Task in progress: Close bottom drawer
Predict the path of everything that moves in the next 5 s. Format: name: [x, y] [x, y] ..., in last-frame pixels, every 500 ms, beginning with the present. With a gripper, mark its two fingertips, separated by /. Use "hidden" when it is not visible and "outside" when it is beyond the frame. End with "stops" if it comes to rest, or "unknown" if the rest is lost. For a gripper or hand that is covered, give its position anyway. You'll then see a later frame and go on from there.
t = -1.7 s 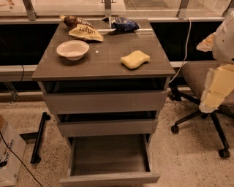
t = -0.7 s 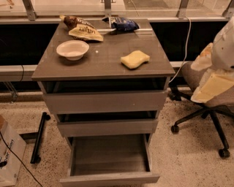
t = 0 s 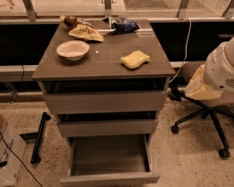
robot gripper: [186, 90]/[186, 95] [175, 101]/[175, 107] [169, 111]/[169, 117] [164, 121]/[163, 127] [155, 132]/[155, 138] [152, 134]/[152, 139] [147, 144]/[147, 148] [144, 152]/[144, 156] [144, 154]/[144, 158] [144, 158]/[144, 161] [144, 160]/[144, 163]

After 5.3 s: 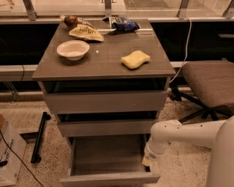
gray wooden drawer: [110, 161] [110, 161] [110, 161] [110, 161] [110, 161] [110, 160] [110, 157] [110, 157] [110, 153] [109, 149] [109, 149]
robot gripper: [143, 161]/[143, 164] [141, 166]/[142, 169] [140, 171]/[141, 175] [139, 176]/[141, 180] [138, 182]/[140, 185] [138, 181]/[140, 184] [138, 180]/[140, 183] [138, 180]/[140, 183] [136, 178]/[139, 181] [134, 175]/[137, 178] [133, 171]/[136, 174]

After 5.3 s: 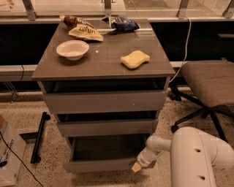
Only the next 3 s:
gray wooden drawer: [109, 148] [109, 144] [109, 143] [109, 141] [109, 138] [109, 137] [109, 134]
robot gripper: [132, 169]/[135, 172] [131, 165]/[134, 168] [132, 160]/[134, 163] [132, 158]/[134, 161] [132, 155]/[133, 159] [131, 156]/[132, 160] [125, 163]/[127, 165]

